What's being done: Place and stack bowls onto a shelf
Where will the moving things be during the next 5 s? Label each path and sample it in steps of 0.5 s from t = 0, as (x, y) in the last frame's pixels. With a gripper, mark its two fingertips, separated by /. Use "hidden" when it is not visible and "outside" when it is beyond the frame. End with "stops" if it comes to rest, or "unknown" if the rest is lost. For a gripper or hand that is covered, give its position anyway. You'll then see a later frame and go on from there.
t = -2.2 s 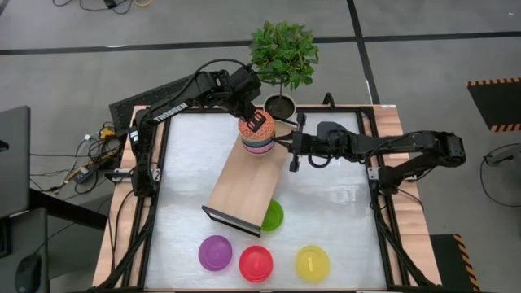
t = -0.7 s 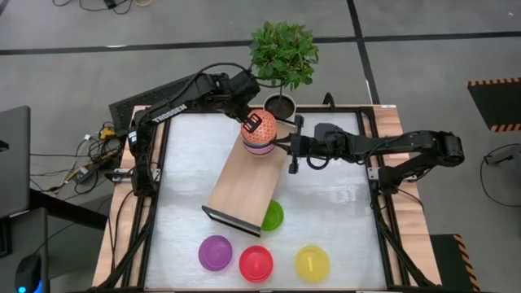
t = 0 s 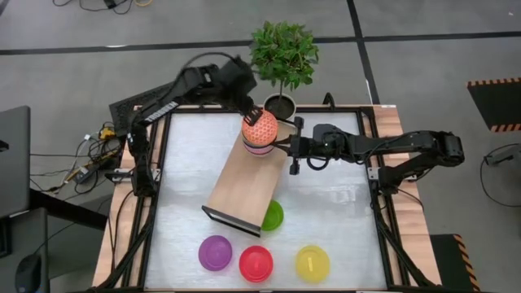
robot's left gripper: (253, 105)/(253, 105) (263, 104)/(263, 104) (259, 108)/(259, 108) (259, 112)/(259, 112) (252, 112)/(252, 112) (250, 134)/(250, 134) (253, 172)/(253, 172) (244, 203)/(244, 203) (241, 214)/(240, 222) (238, 214)/(237, 227) (233, 210)/(232, 223)
robot's right gripper: (272, 143)/(272, 143) (272, 142)/(272, 142) (272, 142)/(272, 142) (272, 142)/(272, 142) (273, 146)/(273, 146) (284, 177)/(284, 175) (296, 210)/(293, 206) (286, 231)/(280, 220) (284, 232)/(279, 222) (291, 229)/(288, 222) (287, 224)/(287, 224)

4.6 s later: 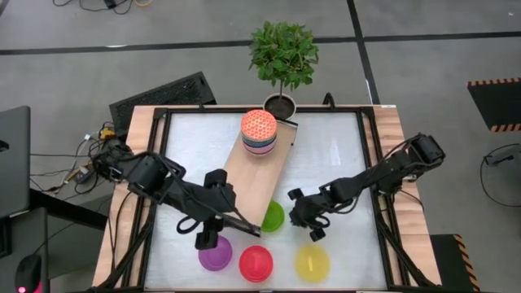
green bowl: (269, 216) (268, 216) (268, 216) (262, 208) (256, 200) hidden hidden hidden hidden hidden hidden
robot's left gripper: (237, 213)/(236, 225) (232, 210)/(232, 223) (229, 204)/(229, 217) (223, 190)/(224, 203) (219, 180)/(221, 193) (181, 117)/(189, 121) (204, 142)/(209, 142) (206, 159)/(210, 160) (210, 164)/(214, 164) (210, 168)/(215, 170) (210, 175)/(215, 177)
robot's right gripper: (292, 226)/(291, 224) (273, 218)/(273, 218) (275, 215)/(275, 215) (285, 231)/(285, 231) (278, 210)/(278, 210) (302, 212)/(302, 212) (306, 211)/(306, 211) (307, 211)/(307, 210) (308, 211)/(308, 211) (309, 210)/(309, 209) (309, 206)/(309, 206)

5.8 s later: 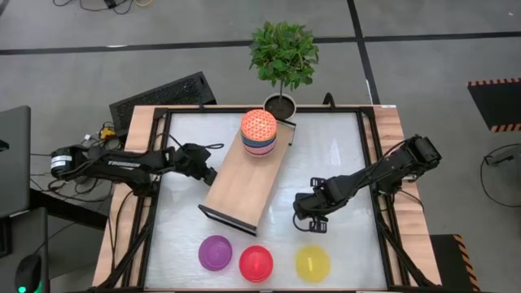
green bowl: hidden hidden hidden (209, 147) (216, 161) (236, 194) (240, 194) stops
robot's left gripper: (218, 174)/(222, 177) (220, 177)/(222, 178) (221, 164)/(221, 164) (200, 132)/(200, 132) (210, 149)/(210, 149) (235, 185)/(235, 185) (235, 177)/(235, 177) (234, 175)/(234, 176) (231, 176)/(235, 185) (204, 216)/(208, 227) (200, 235)/(206, 245)
robot's right gripper: (311, 210)/(311, 209) (311, 209)/(311, 209) (306, 205)/(306, 204) (302, 204)/(302, 203) (306, 201)/(306, 200) (306, 201)/(305, 201) (305, 202)/(305, 201) (305, 202)/(305, 201) (304, 202)/(304, 201) (303, 203)/(303, 201) (303, 209)/(303, 207)

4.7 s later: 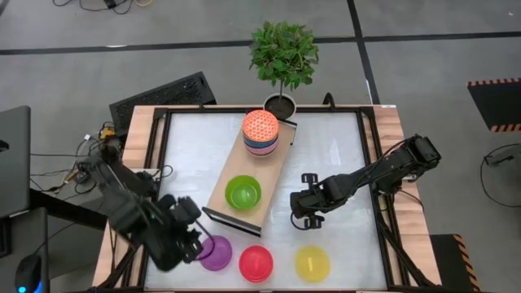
purple bowl: (215, 253) (215, 253) (215, 253) (215, 253) (214, 256) (217, 239) (229, 185) (236, 183) (237, 188) stops
robot's left gripper: (196, 223)/(202, 234) (206, 239)/(212, 249) (199, 240)/(206, 249) (199, 240)/(206, 245) (204, 242)/(204, 242) (207, 258)/(207, 258) (217, 172)/(217, 172) (229, 177)/(229, 177) (228, 176)/(228, 176) (231, 175)/(232, 176) (230, 171)/(236, 178)
robot's right gripper: (301, 203)/(301, 202) (304, 215)/(304, 213) (309, 224)/(309, 223) (311, 224)/(311, 223) (312, 222)/(312, 221) (311, 220)/(311, 219) (309, 216)/(309, 215) (308, 214)/(308, 213) stops

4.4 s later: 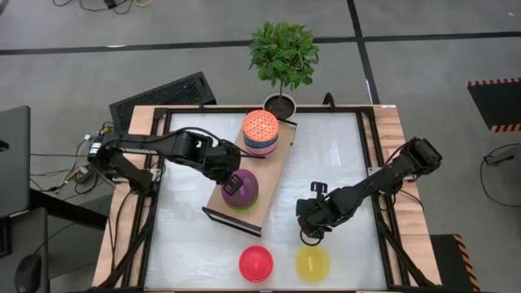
robot's left gripper: (231, 176)/(231, 176) (229, 173)/(234, 179) (235, 162)/(240, 169) (232, 154)/(235, 161) (224, 165)/(227, 173) (221, 159)/(225, 167) (198, 126)/(205, 132) (198, 119)/(204, 120) (213, 124)/(219, 124) (215, 130)/(223, 132) (219, 126)/(227, 127)
robot's right gripper: (307, 211)/(307, 210) (307, 210)/(307, 209) (323, 243)/(323, 243) (320, 267)/(320, 267) (284, 199)/(284, 199) (299, 180)/(299, 180) (294, 194)/(294, 194) (296, 204)/(296, 203) (298, 202)/(298, 202) (303, 198)/(303, 198) (287, 181)/(288, 181)

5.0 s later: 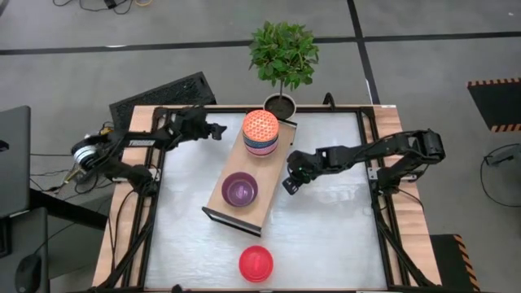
yellow bowl: hidden hidden hidden (238, 142) (227, 139) (209, 130) (191, 120) (214, 151) (238, 181) (238, 184) (239, 186)
robot's left gripper: (219, 126)/(227, 127) (234, 134)/(240, 135) (233, 139)/(238, 140) (235, 142)/(235, 142) (218, 138)/(218, 138) (197, 126)/(197, 126) (197, 118)/(197, 118) (234, 152)/(234, 152) (232, 170)/(232, 170) (232, 173)/(232, 173) (234, 177)/(234, 177)
robot's right gripper: (287, 181)/(288, 181) (288, 182)/(288, 182) (288, 181)/(288, 180) (288, 183)/(288, 183) (283, 183)/(284, 182) (282, 178)/(283, 178) (283, 177)/(283, 176) (293, 182)/(293, 182) (294, 189)/(294, 189) stops

